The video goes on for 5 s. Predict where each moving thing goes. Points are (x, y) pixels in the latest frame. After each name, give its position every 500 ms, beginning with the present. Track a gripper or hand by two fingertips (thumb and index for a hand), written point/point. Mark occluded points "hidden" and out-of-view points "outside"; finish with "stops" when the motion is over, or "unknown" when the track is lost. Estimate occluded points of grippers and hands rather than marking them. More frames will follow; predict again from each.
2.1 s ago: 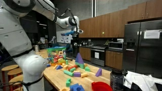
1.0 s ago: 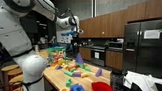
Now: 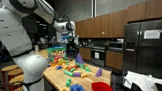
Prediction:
person's hand: outside outside (136, 59)/(135, 62) (113, 57)/(112, 59) (92, 54)/(92, 56) outside outside outside outside outside outside
gripper: (73, 52)/(69, 52) (75, 60)/(71, 60) (75, 64)/(72, 63) (75, 65)/(74, 65) (74, 69)/(74, 69) (71, 71)/(71, 71) (67, 72)/(67, 72) (66, 71)/(66, 71) (67, 68)/(67, 68) (68, 67)/(68, 67) (70, 67)/(70, 67)

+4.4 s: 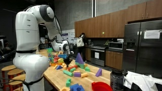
gripper: (68, 67)/(68, 67) (69, 67)/(69, 67) (70, 69)/(70, 69) (70, 70)/(70, 70) (69, 71)/(69, 71) (69, 70)/(69, 70) (69, 70)/(69, 70) (69, 70)/(69, 70) (68, 69)/(68, 69) (69, 70)/(69, 70) (68, 71)/(68, 71)

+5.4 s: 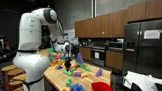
person's hand: outside outside (46, 38)/(47, 38) (46, 39)/(47, 39) outside outside (70, 36)/(71, 37) (85, 37)/(86, 38) (113, 36)/(114, 37) (153, 35)/(155, 37) outside
gripper: (68, 71)/(68, 71) (67, 71)/(67, 71) (67, 70)/(67, 70) (67, 70)/(67, 70) (68, 70)/(68, 70) (70, 69)/(70, 69) (70, 71)/(70, 71) (71, 71)/(71, 71) (70, 71)/(70, 71) (70, 70)/(70, 70) (71, 69)/(71, 69)

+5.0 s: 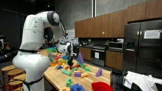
gripper: (71, 69)/(71, 69) (71, 69)/(71, 69) (70, 70)/(70, 70) (70, 71)/(70, 71) (69, 71)/(69, 71) (69, 70)/(69, 70) (71, 68)/(70, 67) (72, 67)/(69, 66) (73, 66)/(69, 64) (74, 67)/(70, 65) (74, 67)/(71, 66)

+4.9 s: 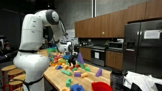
gripper: (74, 67)/(71, 66) (74, 68)/(72, 67) (73, 68)/(73, 68) (73, 68)/(73, 68) (74, 64)/(74, 64) (75, 64)/(75, 64) (75, 66)/(75, 66) (76, 65)/(74, 64) (76, 66)/(74, 66) stops

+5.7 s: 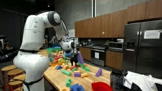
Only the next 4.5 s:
gripper: (76, 66)/(73, 66) (76, 66)/(73, 66) (77, 66)/(73, 65) (78, 66)/(75, 65) (78, 68)/(75, 67) (78, 68)/(75, 67) (77, 69)/(74, 69) (77, 70)/(74, 69) (76, 71)/(72, 70) (75, 71)/(72, 71)

